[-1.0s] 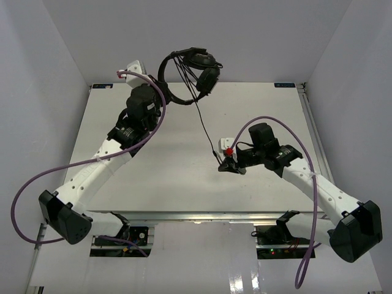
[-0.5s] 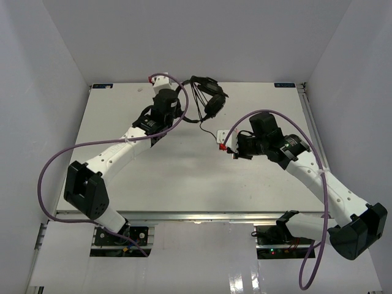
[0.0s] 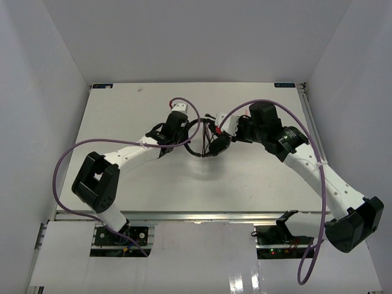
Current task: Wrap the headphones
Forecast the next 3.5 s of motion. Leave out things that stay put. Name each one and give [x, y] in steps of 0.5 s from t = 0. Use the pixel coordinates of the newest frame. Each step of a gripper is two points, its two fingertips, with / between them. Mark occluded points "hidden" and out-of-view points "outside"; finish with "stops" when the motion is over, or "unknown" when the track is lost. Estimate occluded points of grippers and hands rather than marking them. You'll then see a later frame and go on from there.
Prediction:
black headphones: [208, 138] [218, 162] [219, 164] [217, 167] [212, 167] [208, 163] [209, 156] [209, 153]
black headphone cable: [206, 135] [216, 158] [217, 160] [215, 163] [210, 164] [206, 160] [208, 152] [208, 149]
robot's left gripper: [185, 136]/[187, 136] [199, 152]/[200, 152] [203, 158]/[204, 158] [199, 152]/[200, 153] [193, 159]/[194, 159] [188, 154]/[190, 155] [189, 149]/[191, 149] [182, 146]/[195, 148]
robot's right gripper: [235, 129]/[235, 128] [234, 129]/[234, 129] [228, 132]/[229, 132] [232, 140]/[232, 139] [219, 155]/[219, 154] [217, 154]/[217, 153] [225, 149]/[229, 145] [234, 144]/[244, 135]

